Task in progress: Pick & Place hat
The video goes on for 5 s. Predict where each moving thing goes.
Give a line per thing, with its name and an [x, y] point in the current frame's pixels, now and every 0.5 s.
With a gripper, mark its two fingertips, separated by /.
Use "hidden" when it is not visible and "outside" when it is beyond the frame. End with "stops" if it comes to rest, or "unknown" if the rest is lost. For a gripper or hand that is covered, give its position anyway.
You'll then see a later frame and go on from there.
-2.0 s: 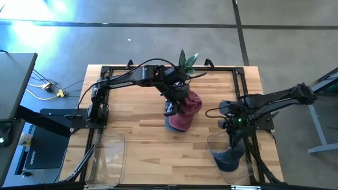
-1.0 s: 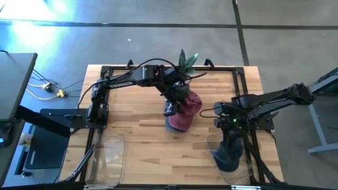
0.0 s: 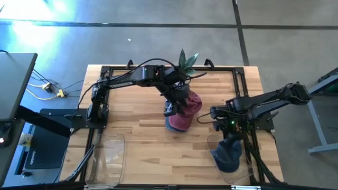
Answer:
dark blue cap: [227, 154] [228, 153] [227, 153] [226, 152] [226, 151] [226, 149] [226, 149] [228, 149] [231, 148] stops
clear plastic bin: [230, 156] [230, 156] [230, 156] [230, 156] [230, 155] [230, 154] [230, 154] [232, 154] [236, 153] stops
robot's left gripper: [186, 108]/[184, 115] [186, 108]/[184, 115] [187, 108]/[184, 115] [186, 109]/[184, 116] [189, 136]/[189, 137] [199, 148]/[199, 148] [206, 144]/[206, 144] [208, 145]/[208, 145] [215, 149]/[215, 149] [217, 152]/[217, 152] [217, 144]/[217, 144]
robot's right gripper: [229, 147]/[225, 142] [233, 149]/[232, 149] [223, 144]/[222, 143] [225, 137]/[225, 136] [227, 135]/[227, 134] [226, 134]/[227, 133] [226, 135]/[226, 134] [225, 136]/[225, 135] [224, 134]/[224, 134] [223, 133]/[224, 133] [225, 137]/[225, 137]

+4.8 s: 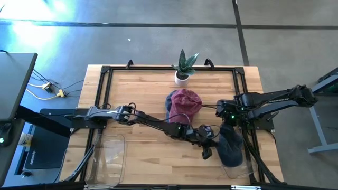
dark blue cap: [230, 147] [231, 147] [231, 149] [227, 148] [224, 148] [227, 150] [230, 150] [228, 147] [229, 148] [230, 149] [231, 149]
clear plastic bin: [237, 153] [237, 153] [236, 153] [231, 151] [229, 149] [232, 150] [234, 151] [231, 147] stops
robot's left gripper: [217, 146]/[217, 146] [220, 142]/[220, 142] [217, 144]/[217, 144] [212, 144]/[212, 144] [202, 140]/[202, 140] [208, 138]/[208, 138] [208, 138]/[208, 138] [206, 144]/[206, 144] [179, 149]/[179, 149] [174, 154]/[174, 154] [191, 117]/[191, 117]
robot's right gripper: [223, 134]/[224, 134] [228, 141]/[228, 140] [227, 137]/[227, 136] [222, 134]/[223, 133] [220, 136]/[220, 135] [223, 141]/[224, 140] [225, 136]/[226, 136] [224, 129]/[225, 128] [231, 136]/[232, 135] [239, 139]/[242, 136] [222, 121]/[223, 117]

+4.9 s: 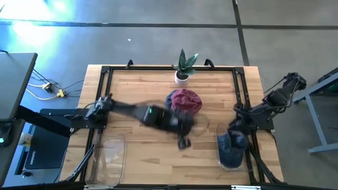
maroon cap: [184, 109] [184, 109] [184, 109] [183, 109] [181, 111] [180, 111] [180, 111] [181, 110] [186, 109] [193, 110] [197, 109]
robot's left gripper: [191, 128]/[191, 128] [180, 107]/[180, 107] [200, 133]/[200, 133] [188, 118]/[188, 118] [167, 97]/[167, 97] [158, 90]/[158, 90] [159, 94]/[159, 94] [159, 92]/[159, 92] [166, 88]/[166, 88] [168, 107]/[167, 113] [176, 109]/[175, 114]
robot's right gripper: [226, 129]/[228, 125] [210, 112]/[213, 106] [195, 105]/[196, 99] [190, 104]/[191, 99] [186, 100]/[186, 100] [187, 98]/[188, 97] [187, 103]/[188, 96] [185, 103]/[185, 102] [189, 103]/[189, 103] [193, 105]/[192, 105] [202, 101]/[202, 101]

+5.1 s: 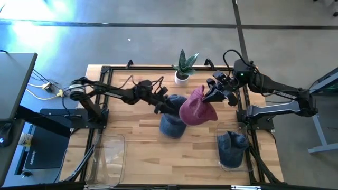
maroon cap: [198, 108] [203, 108] [203, 106] [204, 106] [206, 101] [199, 96] [193, 88] [191, 84] [192, 86] [193, 90] [194, 91]
robot's left gripper: [178, 110]/[176, 114] [186, 113]/[183, 116] [188, 109]/[184, 112] [194, 111]/[191, 116] [193, 114]/[193, 114] [184, 109]/[184, 109] [177, 102]/[177, 102] [178, 98]/[178, 99] [176, 101]/[176, 101] [175, 104]/[175, 104] [174, 104]/[174, 104]
robot's right gripper: [203, 101]/[202, 101] [203, 101]/[202, 100] [208, 100]/[207, 99] [208, 100]/[208, 99] [209, 99]/[207, 97] [225, 93]/[221, 89] [218, 90]/[215, 81] [202, 90]/[200, 79] [200, 91]/[198, 81] [221, 112]/[214, 108] [213, 99]/[206, 94]

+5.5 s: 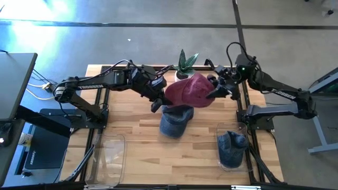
maroon cap: [192, 92] [192, 95] [192, 97] [190, 95] [189, 92] [190, 94] [200, 109] [207, 118] [198, 119] [189, 122] [187, 125]
robot's left gripper: [172, 104]/[172, 104] [173, 108]/[173, 108] [171, 109]/[171, 109] [167, 102]/[167, 102] [167, 100]/[167, 100] [171, 104]/[171, 104] [169, 113]/[169, 118] [165, 102]/[166, 109] [175, 99]/[173, 106] [182, 105]/[177, 112] [186, 103]/[180, 116]
robot's right gripper: [206, 98]/[203, 97] [210, 100]/[205, 97] [215, 103]/[206, 97] [211, 108]/[204, 99] [209, 115]/[202, 107] [212, 111]/[212, 111] [206, 106]/[206, 106] [206, 113]/[206, 113] [194, 121]/[194, 121] [185, 123]/[185, 123] [190, 126]/[190, 126]

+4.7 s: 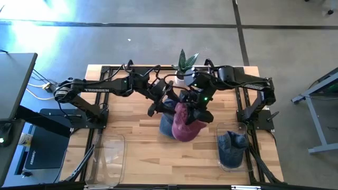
maroon cap: [186, 123] [188, 125] [189, 127] [185, 134] [185, 132] [188, 127] [190, 127] [192, 126] [192, 132] [179, 136] [173, 138]
robot's left gripper: [182, 103]/[176, 113] [189, 105]/[183, 119] [186, 118]/[179, 127] [177, 128]/[175, 129] [179, 122]/[174, 126] [189, 114]/[183, 125] [180, 104]/[178, 115] [183, 102]/[181, 114] [186, 121]/[180, 128] [169, 134]/[168, 134] [169, 132]/[169, 132]
robot's right gripper: [187, 125]/[187, 125] [190, 126]/[190, 126] [191, 125]/[191, 125] [194, 127]/[194, 127] [194, 128]/[194, 128] [193, 127]/[193, 127] [195, 125]/[195, 125] [195, 125]/[194, 124] [194, 125]/[194, 124] [193, 126]/[192, 125] [195, 118]/[191, 110]

